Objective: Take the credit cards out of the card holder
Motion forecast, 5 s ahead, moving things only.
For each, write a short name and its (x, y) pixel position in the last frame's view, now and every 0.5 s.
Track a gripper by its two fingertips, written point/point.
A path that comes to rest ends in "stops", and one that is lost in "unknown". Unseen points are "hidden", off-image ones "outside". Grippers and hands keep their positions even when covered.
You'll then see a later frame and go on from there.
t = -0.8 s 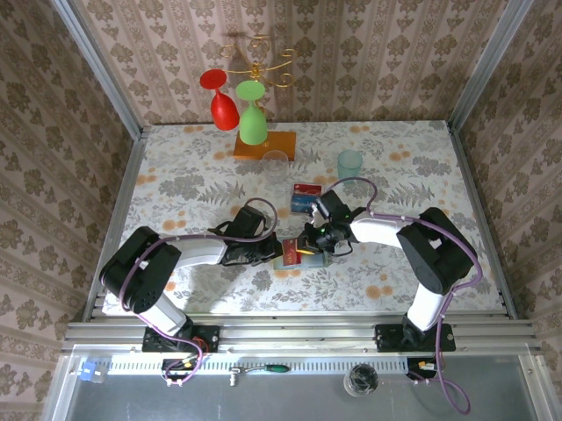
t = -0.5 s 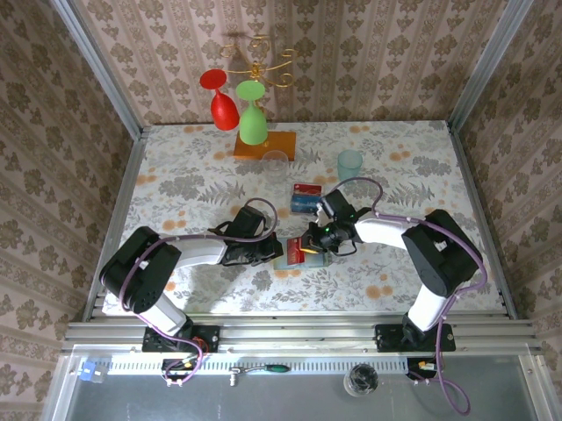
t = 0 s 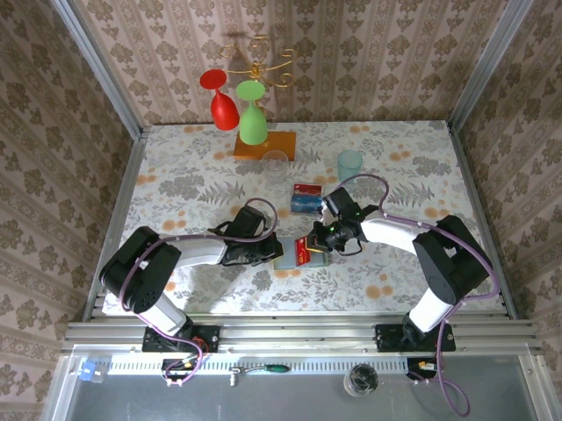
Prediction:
red credit card: (302, 250) (304, 250) (305, 250) (306, 248) (310, 242) (319, 225) (322, 203) (315, 187) (309, 184) stops
robot's left gripper: (282, 253)/(282, 253) (283, 253)/(283, 253) (289, 250)/(289, 250) (291, 249)/(291, 249) (286, 245)/(286, 245) (278, 241)/(278, 240) (269, 241)/(269, 240) (262, 240)/(262, 240) (257, 238)/(257, 238) (253, 236)/(254, 236) (237, 237)/(250, 231)
robot's right gripper: (308, 246)/(309, 247) (310, 245)/(310, 245) (309, 246)/(310, 246) (309, 245)/(310, 245) (313, 237)/(314, 237) (322, 223)/(322, 223) (323, 200)/(323, 200) (315, 180)/(315, 180) (310, 180)/(310, 180) (310, 183)/(311, 180) (319, 188)/(325, 176)

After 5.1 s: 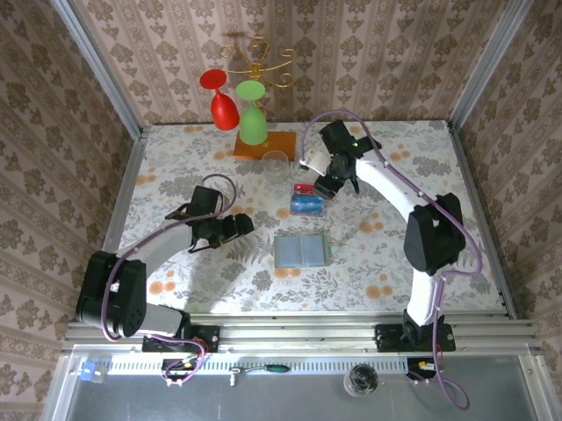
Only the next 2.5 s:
robot's left gripper: (231, 237)/(250, 229) (208, 227)/(235, 218) (170, 212)/(201, 206) (165, 212)/(195, 209) (171, 202)/(200, 202) (171, 201)/(201, 201)
robot's right gripper: (321, 190)/(330, 175) (343, 203)/(368, 185) (370, 200)/(400, 196) (373, 194)/(403, 193) stops

